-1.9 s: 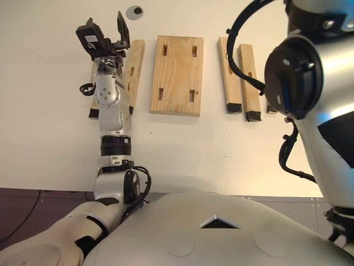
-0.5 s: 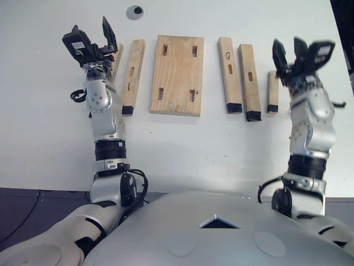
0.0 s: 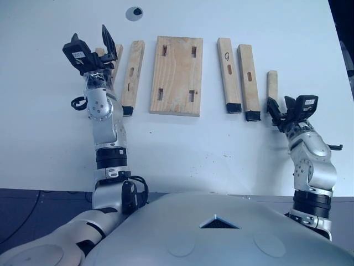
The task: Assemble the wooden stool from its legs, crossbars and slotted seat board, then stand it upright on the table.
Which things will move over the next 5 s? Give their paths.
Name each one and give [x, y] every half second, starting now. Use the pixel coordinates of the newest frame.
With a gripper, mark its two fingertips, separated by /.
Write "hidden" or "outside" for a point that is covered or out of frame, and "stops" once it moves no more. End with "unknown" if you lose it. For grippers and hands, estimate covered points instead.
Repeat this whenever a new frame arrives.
short wooden crossbar with black taped end: [273, 92] [270, 93] [240, 65] [209, 38] [187, 22] [176, 23] [133, 26] [89, 44] [87, 59] [91, 62] [92, 62]
left gripper: [75, 33]/[103, 24] [74, 34]/[102, 24] [108, 24]/[135, 15] [141, 14]/[168, 6] [161, 7]/[185, 0] [159, 4]/[177, 0] [117, 12]/[130, 4] [76, 29]/[84, 25] [75, 44]/[82, 43] [82, 47]/[89, 47] [86, 59]/[97, 59]
right gripper: [268, 98]/[285, 96] [264, 98]/[280, 96] [238, 77]/[252, 70] [212, 55]/[224, 44] [195, 45]/[205, 30] [189, 51]/[199, 36] outside outside outside outside outside

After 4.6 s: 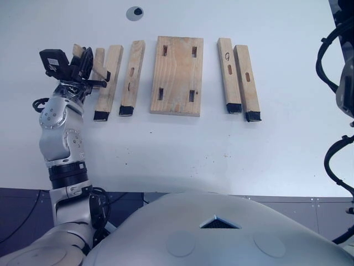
short wooden crossbar with black taped end: [92, 63] [92, 62] [93, 62] [93, 62] [71, 33] [53, 8] [51, 5] [50, 2] stops
slotted wooden stool leg: [109, 83] [110, 82] [110, 82] [111, 82] [97, 52] [86, 28] [80, 24] [75, 20] stops
left gripper: [84, 48]/[90, 47] [86, 62]/[98, 62] [89, 76]/[106, 77] [92, 90]/[114, 93] [82, 75]/[103, 76] [73, 61]/[93, 61] [68, 55]/[89, 54] [64, 50]/[85, 47] [61, 47]/[83, 44] [62, 49]/[83, 45] [64, 49]/[85, 46]

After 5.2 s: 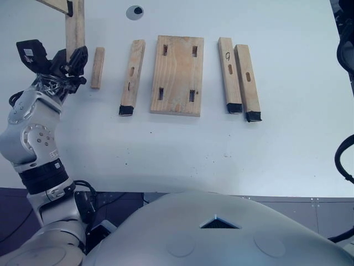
short wooden crossbar with black taped end: [50, 2] hidden hidden hidden [177, 3] [186, 25] [180, 54] [176, 63] [165, 64] [163, 65] [162, 67]
slotted wooden stool leg: [75, 19] [135, 21] [195, 22] [195, 26] [198, 30] [226, 37] [226, 55] [222, 61] [206, 55] [204, 54] [203, 56]
left gripper: [65, 49]/[86, 46] [119, 49]/[137, 50] [174, 49]/[188, 53] [175, 55]/[188, 60] [176, 60]/[188, 66] [132, 58]/[143, 56] [115, 54]/[130, 49] [107, 52]/[121, 44] [106, 59]/[119, 50] [105, 61]/[118, 52] [105, 66]/[118, 57]
right gripper: outside outside [218, 0]/[212, 4] [208, 3]/[208, 6] [198, 8]/[206, 8] [211, 45]/[218, 30] [205, 76]/[212, 57] [201, 82]/[203, 62] [192, 79]/[194, 58] [191, 78]/[192, 58] [189, 80]/[191, 60]

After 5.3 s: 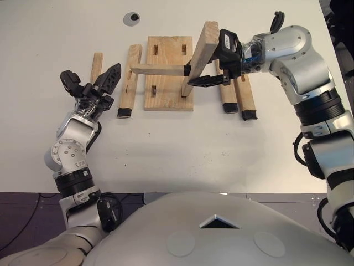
short wooden crossbar with black taped end: [159, 70] [166, 62] [164, 66] [169, 79] [173, 85] stops
slotted wooden stool leg: [200, 60] [208, 53] [205, 57] [212, 68] [216, 76] stops
wooden stool leg marked 9: [226, 76] [228, 76] [227, 76] [230, 76] [228, 76] [236, 74] [236, 74] [235, 75] [235, 75] [229, 68] [207, 13]
slotted wooden seat board: [169, 74] [172, 73] [171, 73] [175, 80] [176, 84] stops
slotted wooden stool leg: [243, 83] [246, 83] [245, 83] [247, 83] [246, 83] [252, 82] [253, 82] [254, 82] [256, 81] [260, 81] [261, 80]
left gripper: [106, 72]/[120, 63] [105, 67]/[118, 58] [105, 68]/[118, 58] [100, 64]/[112, 55] [99, 60]/[112, 52] [102, 61]/[115, 55] [103, 66]/[117, 59] [104, 66]/[117, 59] [104, 66]/[117, 59] [98, 59]/[114, 53] [127, 12]/[147, 10]
right gripper: [187, 83]/[188, 63] [192, 77]/[195, 58] [190, 80]/[192, 60] [197, 91]/[199, 71] [209, 127]/[211, 109] [222, 96]/[238, 77] [220, 95]/[241, 83] [220, 93]/[241, 81] [224, 93]/[245, 81] [229, 87]/[245, 79] [209, 22]/[219, 16]

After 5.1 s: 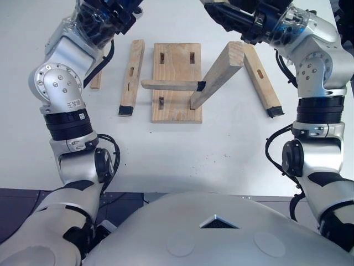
short wooden crossbar with black taped end: [173, 85] [173, 85] [173, 85] [173, 85] [173, 85] [171, 86] [171, 86] [176, 87] [178, 90] [175, 85] [190, 75]
slotted wooden stool leg: [217, 76] [217, 76] [217, 76] [218, 76] [218, 76] [216, 76] [216, 77] [220, 75] [222, 73] [218, 69] [220, 57]
wooden stool leg marked 9: [202, 0] [185, 2] [171, 3] [115, 38] [122, 70] [110, 74] [122, 75] [136, 76] [136, 86] [135, 79] [166, 75]
left gripper: [134, 0]/[155, 0] [141, 0]/[159, 0] [149, 0]/[166, 0] [124, 24]/[133, 37] [134, 62]/[140, 74] [128, 68]/[133, 86] [143, 73]/[145, 94] [154, 76]/[156, 96] [154, 100]/[161, 114] [136, 81]/[145, 106] [140, 70]/[149, 94]
right gripper: [204, 6]/[213, 0] [199, 24]/[207, 6] [197, 21]/[196, 6] [216, 7]/[227, 0] [219, 13]/[225, 0] [219, 22]/[227, 8] [219, 29]/[227, 14] [218, 34]/[227, 18] [219, 35]/[229, 19] [235, 120]/[234, 99] [230, 135]/[229, 114]

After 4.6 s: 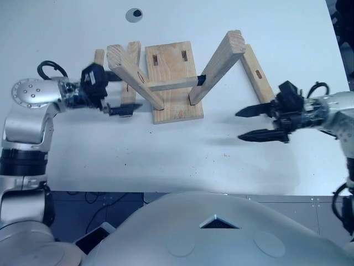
short wooden crossbar with black taped end: [175, 84] [194, 73] [214, 63] [233, 53] [211, 41] [188, 29] [183, 27] stops
slotted wooden stool leg: [217, 68] [221, 54] [224, 40] [227, 27] [193, 24] [159, 22] [153, 21] stops
wooden stool leg marked 9: [134, 78] [173, 75] [212, 72] [251, 69] [234, 46] [216, 22] [213, 18] stops
slotted wooden seat board: [174, 83] [179, 85] [185, 88] [191, 90] [190, 92] stops
left gripper: [133, 77]/[142, 105] [142, 68]/[150, 92] [152, 60]/[158, 79] [161, 51]/[166, 66] [121, 50]/[136, 64] [81, 50]/[106, 61] [85, 83]/[103, 84] [90, 81]/[100, 81] [97, 31]/[116, 30] [122, 0]/[156, 0] [136, 0]/[176, 0]
right gripper: [238, 137]/[235, 115] [228, 134]/[228, 114] [218, 131]/[220, 113] [207, 129]/[213, 112] [212, 113]/[221, 98] [217, 97]/[230, 83] [217, 93]/[231, 80] [216, 91]/[229, 77] outside outside outside

